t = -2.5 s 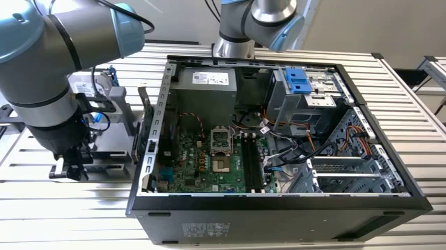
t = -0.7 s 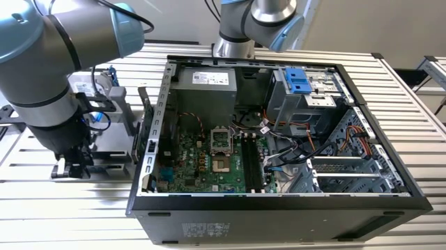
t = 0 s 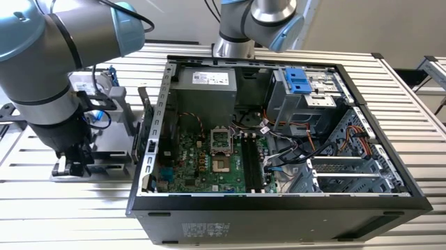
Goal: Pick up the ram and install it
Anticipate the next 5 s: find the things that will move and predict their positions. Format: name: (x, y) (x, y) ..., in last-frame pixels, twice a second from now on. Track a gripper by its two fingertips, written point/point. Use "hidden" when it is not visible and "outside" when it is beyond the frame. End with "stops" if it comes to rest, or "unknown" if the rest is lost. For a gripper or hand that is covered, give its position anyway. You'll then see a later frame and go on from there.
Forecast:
gripper: (90, 150)/(80, 185) (90, 150)/(81, 185) (87, 170)/(87, 170) (87, 170)/(87, 170) (87, 170)/(87, 170) (87, 170)/(87, 170) (87, 170)/(87, 170) (87, 170)/(87, 170) (87, 169)/(87, 169) (86, 168)/(86, 168) (85, 166)/(85, 166)

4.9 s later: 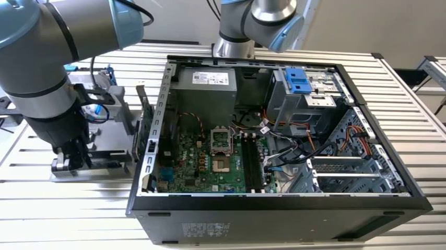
RAM stick: (88, 165) (87, 164) (85, 162) (84, 161) (84, 160) (83, 160) (82, 159) (81, 158) (80, 157) (79, 155) (78, 153)
gripper: (85, 167)/(85, 167) (84, 165)/(84, 165) (83, 164)/(83, 164) (82, 163)/(82, 163) (82, 162)/(82, 162) (81, 161)/(81, 161) (80, 160)/(80, 160) (80, 159)/(80, 159) (78, 157)/(78, 157) (77, 156)/(77, 156) (76, 154)/(76, 154)

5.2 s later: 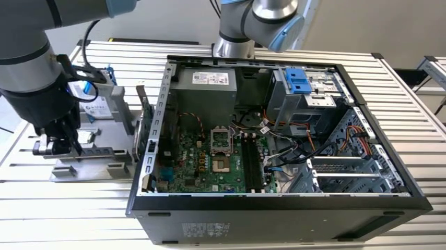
RAM stick: (78, 153) (77, 151) (75, 150) (74, 148) (72, 146) (71, 144) (69, 143) (68, 141) (66, 139) (65, 138) (64, 137)
gripper: (76, 154)/(76, 154) (74, 152)/(74, 152) (73, 150)/(73, 150) (71, 148)/(71, 148) (70, 146)/(70, 146) (68, 145)/(68, 145) (67, 143)/(67, 143) (66, 141)/(66, 141) (64, 140)/(64, 140) (63, 139)/(63, 139) (62, 137)/(62, 137)

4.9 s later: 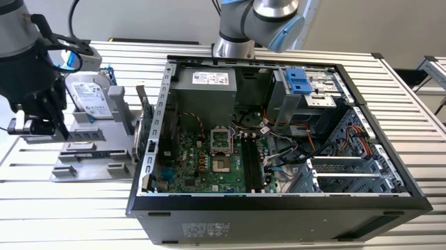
RAM stick: (64, 137) (62, 136) (61, 134) (60, 133) (58, 131) (56, 129) (55, 128) (54, 127) (53, 126) (52, 124) (50, 123)
gripper: (62, 138)/(62, 138) (61, 136)/(61, 136) (59, 134)/(59, 134) (58, 133)/(58, 133) (57, 131)/(57, 131) (56, 130)/(56, 130) (55, 128)/(55, 128) (53, 127)/(53, 127) (52, 125)/(52, 125) stops

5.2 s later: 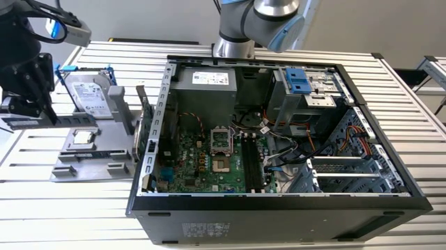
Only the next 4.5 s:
RAM stick: (49, 122) (49, 121) (48, 120) (47, 119) (46, 117) (45, 116) (44, 115) (43, 113) (41, 111) (39, 109)
gripper: (50, 122)/(50, 122) (49, 121)/(49, 121) (48, 120)/(48, 120) (47, 118)/(47, 118) (46, 117)/(46, 117) (45, 116)/(45, 116) (44, 115)/(44, 115) (42, 113)/(42, 113) (40, 111)/(40, 111) (39, 109)/(39, 109)

